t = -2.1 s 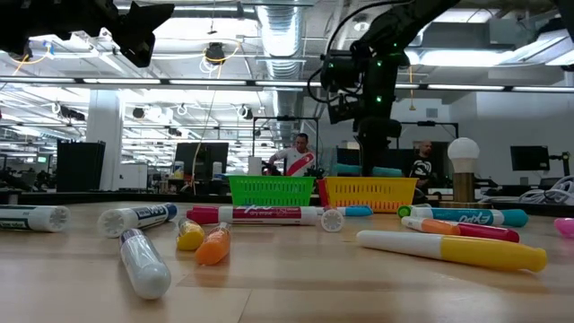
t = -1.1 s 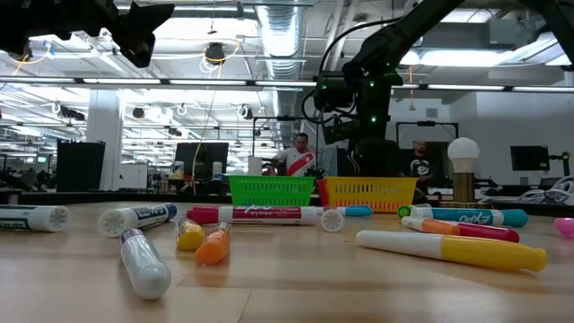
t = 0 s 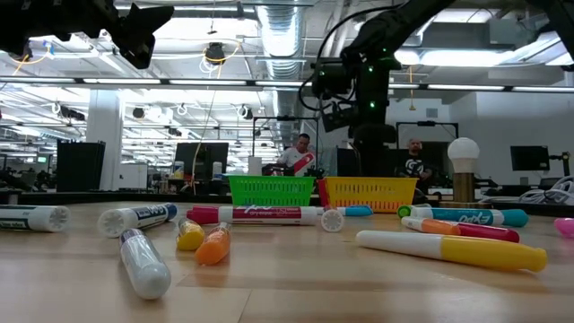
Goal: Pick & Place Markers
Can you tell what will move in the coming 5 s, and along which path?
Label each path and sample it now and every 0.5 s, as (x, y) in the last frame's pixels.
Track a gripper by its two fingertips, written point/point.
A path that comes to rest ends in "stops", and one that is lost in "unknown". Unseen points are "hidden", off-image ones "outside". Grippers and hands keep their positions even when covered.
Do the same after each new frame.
robot's left gripper: (175, 10)/outside (170, 8)/outside (166, 6)/outside (166, 4)/outside (167, 3)/outside stops
robot's right gripper: (363, 182)/(362, 180) (347, 154)/(346, 154) (361, 130)/(358, 131) (382, 111)/(379, 111) (434, 97)/(431, 97) (447, 92)/(441, 92) (469, 158)/(459, 154) (477, 153)/(467, 156) (473, 166)/(459, 168) (462, 177)/(447, 179) (461, 176)/(441, 178)

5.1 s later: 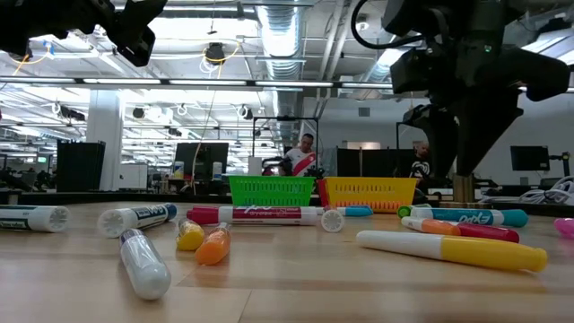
teal Expo marker: (469, 216) (469, 216) (465, 215) (482, 212) hidden hidden (382, 51) (363, 114) (354, 146) (358, 169) (359, 185)
robot's right gripper: (461, 176)/(440, 178) (465, 229)/(443, 226) (460, 236)/(449, 233) (465, 211)/(459, 211) outside/(420, 10) outside (356, 53)/(356, 61) (348, 115)/(349, 116) (344, 148)/(344, 147) (347, 172)/(347, 171) (347, 189)/(346, 188)

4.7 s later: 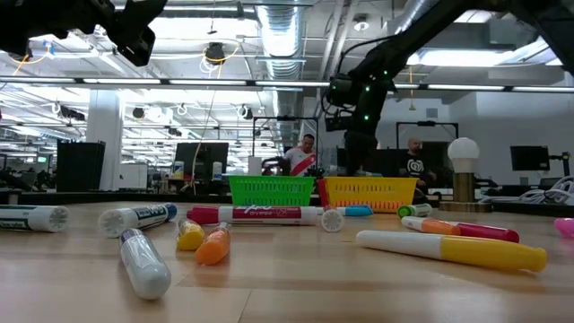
teal Expo marker: (359, 176) (359, 189) hidden hidden hidden hidden hidden hidden hidden hidden hidden
robot's right gripper: (347, 178)/(347, 177) (346, 189)/(346, 188) (343, 189)/(342, 187) (343, 187)/(340, 185) (336, 156)/(334, 156) (350, 126)/(344, 131) (406, 107)/(395, 115) (449, 146)/(436, 148) (439, 157)/(423, 158) (426, 165)/(401, 163) (428, 185)/(404, 181)

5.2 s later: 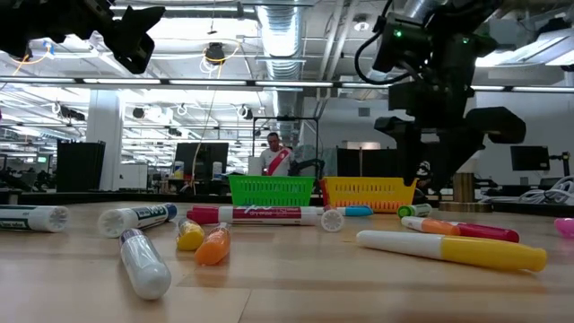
green Expo marker: (415, 212) (415, 212) (434, 212) (441, 213) (444, 213) (446, 213) (446, 213) (446, 213) (450, 204) (459, 147) (434, 60)
robot's right gripper: (433, 192)/(408, 187) (427, 187)/(401, 184) (438, 228)/(413, 225) (432, 222)/(410, 221) (433, 222)/(414, 221) (449, 222)/(427, 222) (459, 222)/(437, 222) (454, 223)/(438, 222) (456, 216)/(450, 217) (468, 154)/(461, 160) (427, 30)/(422, 44)

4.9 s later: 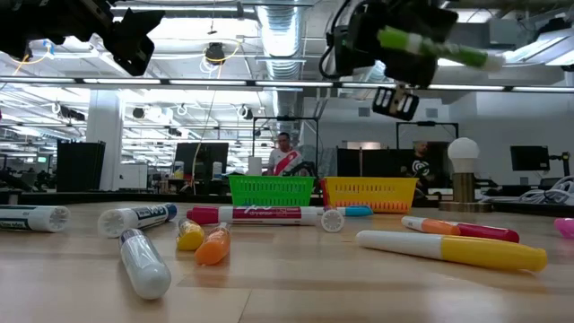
green Expo marker: (440, 49) (409, 102) (367, 127) (346, 131) hidden hidden hidden hidden hidden hidden hidden
robot's left gripper: (165, 13)/outside (165, 14)/outside (164, 16)/outside (164, 17)/outside (165, 18)/outside (166, 19)/outside (166, 19)/outside (165, 19)/outside (165, 24)/outside (163, 31)/outside (135, 34)/outside
robot's right gripper: (435, 39)/(430, 52) (408, 103)/(404, 112) (357, 127)/(356, 130) (343, 146)/(343, 146) (350, 185)/(350, 185) (349, 190)/(349, 190) (348, 188)/(347, 186) (348, 158)/(348, 158) (347, 101)/(346, 107) (341, 65)/(340, 75) (337, 95)/(346, 105)

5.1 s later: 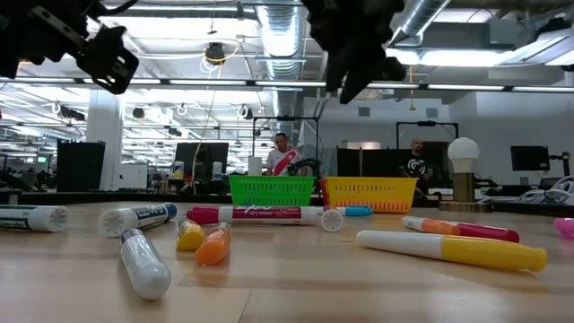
pink and white marker: (331, 218) (331, 218) (331, 218) (331, 218) (331, 218) (334, 218) (347, 217) (352, 218) (354, 178) (356, 137) (358, 97)
robot's left gripper: (124, 30)/outside (97, 21)/outside (97, 19)/outside (92, 16)/outside stops
robot's right gripper: (331, 91)/(343, 102) (337, 95)/(357, 106) (317, 148)/(341, 157) (309, 173)/(334, 181) (315, 177)/(339, 183) (322, 217)/(346, 220) (330, 223)/(354, 225) (335, 224)/(351, 224) (337, 223)/(348, 224) (327, 183)/(337, 184) (352, 102)/(360, 104)

